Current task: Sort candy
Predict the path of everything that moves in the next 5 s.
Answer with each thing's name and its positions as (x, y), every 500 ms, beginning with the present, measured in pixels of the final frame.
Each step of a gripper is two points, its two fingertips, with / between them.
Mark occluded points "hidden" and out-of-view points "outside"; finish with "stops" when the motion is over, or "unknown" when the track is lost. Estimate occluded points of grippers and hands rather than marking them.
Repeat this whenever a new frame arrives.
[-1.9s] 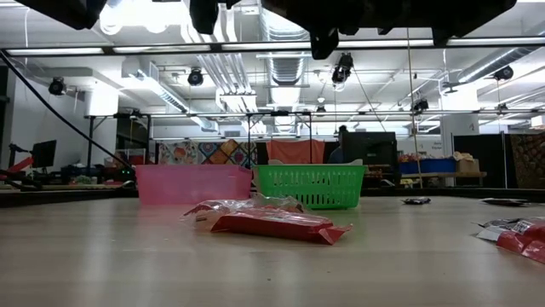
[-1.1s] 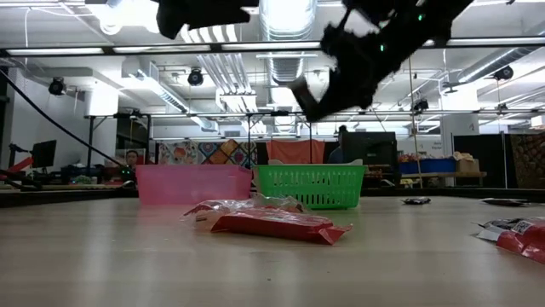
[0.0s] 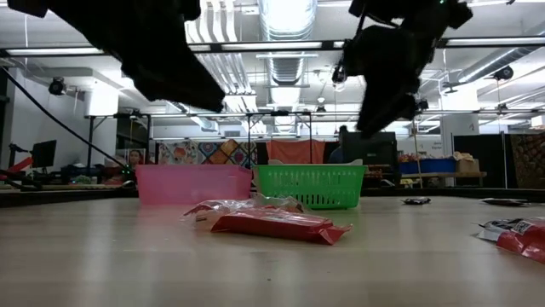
clear-wrapped orange candy: (213, 212) (213, 212) (213, 212) (209, 212) (196, 155) (198, 126) (198, 158) hidden hidden hidden hidden
robot's left gripper: (219, 107)/(221, 98) (210, 151)/(219, 138) (203, 203)/(218, 202) (204, 213)/(211, 213) (186, 140)/(186, 140) (198, 123)/(198, 123) (196, 159)/(196, 159) (192, 165)/(196, 167) (210, 140)/(216, 141) (229, 91)/(234, 89) (237, 61)/(242, 52)
robot's right gripper: (361, 130)/(365, 137) (421, 132)/(425, 138) (426, 131)/(429, 138) (427, 131)/(429, 138) (409, 130)/(411, 136) (381, 132)/(384, 133) (371, 131)/(375, 132) (370, 131)/(374, 132) (380, 141)/(387, 141) (416, 179)/(425, 177) (417, 192)/(420, 192)

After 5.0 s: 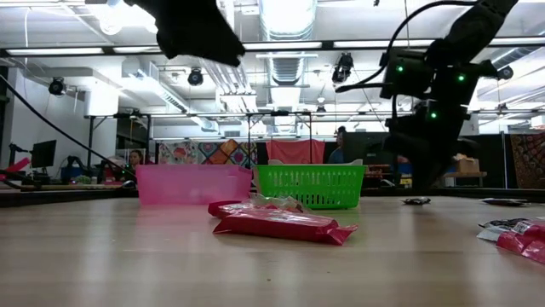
dark-wrapped candy bar: (416, 201) (414, 203) (425, 205) (436, 206) stops
robot's left gripper: (237, 61)/(242, 52) (265, 36)/(272, 19) (264, 27)/(271, 8) (244, 61)/(248, 48) (228, 77)/(232, 73) (223, 82)/(226, 81) (223, 81)/(227, 80) (224, 80)/(228, 79) stops
robot's right gripper: (417, 192)/(420, 192) (422, 203)/(422, 203) (437, 193)/(437, 193) (436, 179)/(438, 180) (433, 201)/(451, 203) (445, 216)/(453, 214) (445, 207)/(446, 207) (425, 171)/(425, 171) (407, 166)/(407, 166) (425, 179)/(425, 179) (425, 182)/(429, 181)

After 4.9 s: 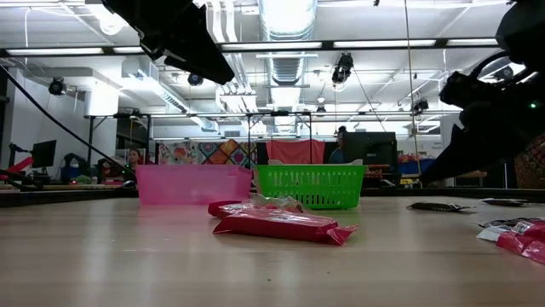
dark-wrapped candy bar: (439, 206) (439, 206) (439, 206) (439, 206) (439, 206) (441, 206) (442, 205) (439, 204) (433, 204) (425, 205) (416, 206)
robot's right gripper: (425, 181)/(428, 180) (426, 184)/(429, 183) (423, 179)/(424, 176) (371, 123)/(372, 126) (370, 150)/(370, 150) (419, 205)/(421, 199) (433, 216)/(434, 211) (432, 212)/(432, 211) (416, 177)/(416, 177) (388, 134)/(388, 134) (415, 163)/(414, 162)

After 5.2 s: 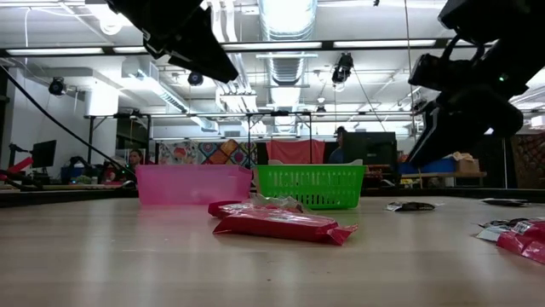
robot's left gripper: (227, 78)/(233, 76) (231, 73)/(237, 71) (236, 67)/(243, 63) (238, 64)/(245, 60) (242, 59)/(250, 54) stops
robot's right gripper: (414, 166)/(411, 164) (409, 168)/(400, 165) (408, 175)/(399, 172) (404, 200)/(392, 192) (403, 221)/(393, 216) (403, 232)/(403, 232) (394, 197)/(394, 197) (383, 157)/(383, 157) (422, 200)/(422, 200) (428, 190)/(418, 191) (407, 192)/(395, 192)

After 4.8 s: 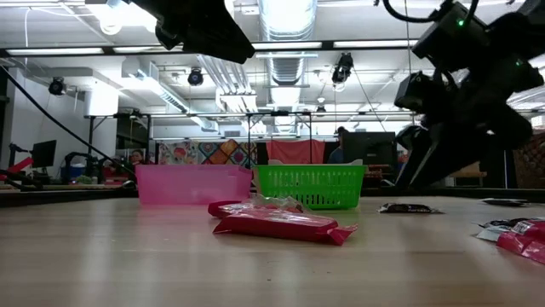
dark-wrapped candy bar: (410, 208) (403, 207) (386, 206) (375, 157) (345, 130) (314, 159) (320, 200) stops
robot's left gripper: (243, 58)/(250, 53) (244, 56)/(252, 51) (245, 55)/(252, 50) (245, 55)/(252, 50) (241, 43)/(247, 36) (227, 22)/(231, 13) (140, 47)/(138, 17) outside outside outside outside
robot's right gripper: (415, 188)/(402, 188) (399, 219)/(388, 215) (402, 255)/(397, 252) (391, 205)/(388, 205) (335, 117)/(335, 117) (311, 152)/(312, 151) (314, 128)/(316, 132) (310, 114)/(312, 120) stops

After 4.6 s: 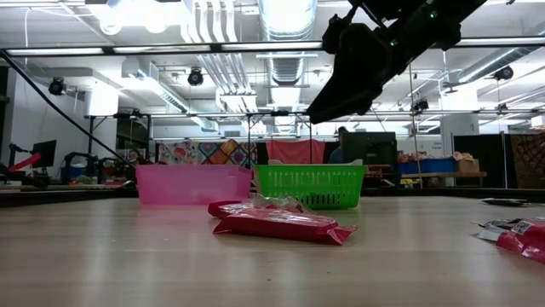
red-wrapped candy: hidden hidden hidden hidden hidden hidden hidden hidden hidden (27, 145) (202, 38)
robot's left gripper: outside outside outside outside outside outside outside outside outside (33, 149)/(36, 146) (222, 38)/(223, 34)
robot's right gripper: (310, 114)/(313, 122) (312, 113)/(314, 121) (313, 113)/(314, 121) (313, 113)/(314, 121) (314, 116)/(315, 123) (318, 119)/(319, 126) (318, 119)/(318, 126) (319, 120)/(319, 127) (319, 120)/(319, 127) (318, 113)/(317, 120) (351, 90)/(340, 101)

